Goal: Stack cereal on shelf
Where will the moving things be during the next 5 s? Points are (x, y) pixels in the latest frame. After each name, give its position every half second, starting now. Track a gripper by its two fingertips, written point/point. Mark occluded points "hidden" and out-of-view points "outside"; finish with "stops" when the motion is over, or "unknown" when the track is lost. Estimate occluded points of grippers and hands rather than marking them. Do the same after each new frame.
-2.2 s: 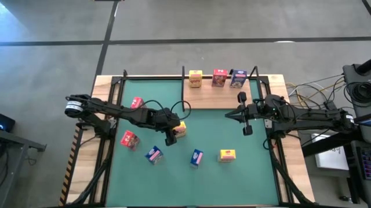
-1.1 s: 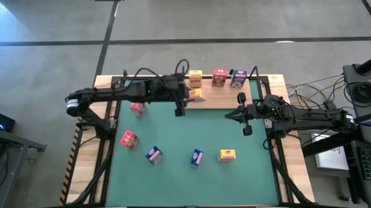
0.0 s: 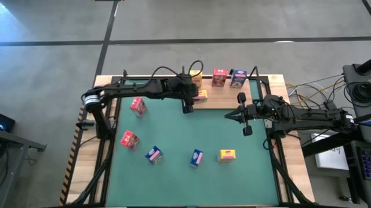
robot's left gripper: (198, 93)/(199, 99) (198, 94)/(198, 100) (198, 94)/(198, 100) (197, 90)/(198, 99) (196, 88)/(197, 97) (190, 97)/(191, 108) (176, 99)/(178, 109) (169, 101)/(171, 111) stops
robot's right gripper: (225, 116)/(225, 116) (225, 116)/(225, 116) (225, 116)/(225, 116) (225, 116)/(225, 116) (225, 116)/(225, 116) (220, 108)/(220, 108) (206, 104)/(206, 104) (197, 103)/(197, 103) (197, 99)/(198, 99) (200, 102)/(203, 93) (195, 98)/(197, 87)

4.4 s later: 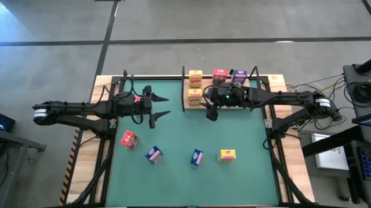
robot's right gripper: (200, 102)/(202, 96) (197, 99)/(200, 88) (194, 98)/(196, 87) (194, 98)/(195, 90) (195, 94)/(195, 88) (195, 90)/(196, 84) (195, 90)/(196, 84) (195, 91)/(196, 83) (194, 90)/(195, 81) (194, 90)/(195, 82) (192, 116)/(191, 108)

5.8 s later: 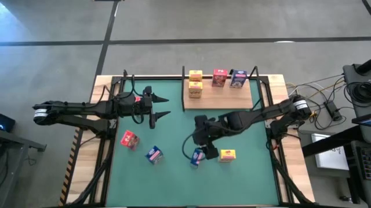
blue cereal box: (197, 158) (197, 158) (197, 159) (197, 159) (197, 160) (197, 160) (197, 161) (197, 161) (197, 161) (202, 147) (209, 130)
robot's right gripper: (197, 148)/(193, 136) (199, 161)/(193, 149) (199, 162)/(192, 151) (200, 165)/(193, 154) (199, 164)/(194, 155) (197, 159)/(193, 151) (195, 158)/(192, 148) (199, 162)/(195, 150) (200, 162)/(198, 152) (201, 161)/(198, 154) (203, 147)/(201, 140)

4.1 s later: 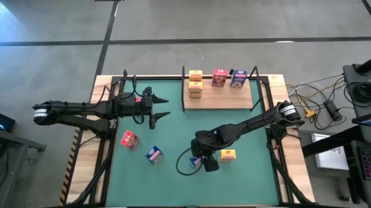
blue cereal box: (197, 161) (203, 143) (210, 126) (221, 106) (230, 96) (235, 90) (235, 90) (235, 90) (235, 91) (237, 90) (237, 89)
robot's right gripper: (200, 161)/(198, 152) (201, 161)/(198, 154) (206, 140)/(205, 133) (224, 106)/(225, 99) (237, 92)/(241, 87) (236, 93)/(239, 87) (236, 93)/(240, 85) (232, 86)/(236, 80) (239, 96)/(240, 95) (243, 90)/(243, 90) (245, 88)/(245, 88)

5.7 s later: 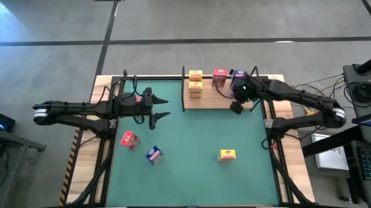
robot's left gripper: (169, 102)/(170, 112) (165, 103)/(168, 111) (135, 95)/(143, 100) (133, 99)/(141, 104) (133, 101)/(141, 106) (133, 101)/(141, 105) (136, 99)/(144, 103) (133, 98)/(141, 102) (133, 98)/(141, 103) (133, 99)/(140, 104) (135, 101)/(142, 106)
robot's right gripper: (232, 95)/(232, 95) (219, 104)/(219, 104) (218, 105)/(218, 105) stops

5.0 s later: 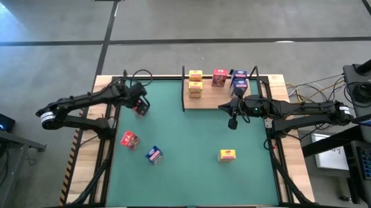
red cereal box: (139, 107) (139, 107) (141, 105) (150, 105) (163, 107) (189, 102) (205, 98) (212, 97) (212, 96) (212, 96) (208, 97)
robot's left gripper: (135, 101)/(142, 106) (136, 103)/(141, 107) (136, 103)/(141, 107) (143, 98)/(148, 102) (159, 102)/(162, 108) (185, 97)/(187, 104) (201, 94)/(203, 101) (209, 94)/(211, 100) (211, 93)/(213, 99) stops
robot's right gripper: (218, 107)/(218, 107) (218, 107)/(218, 107) (218, 107)/(218, 107) (219, 113)/(219, 113) (224, 119)/(224, 119) (226, 130)/(226, 130) (229, 136)/(229, 136) stops

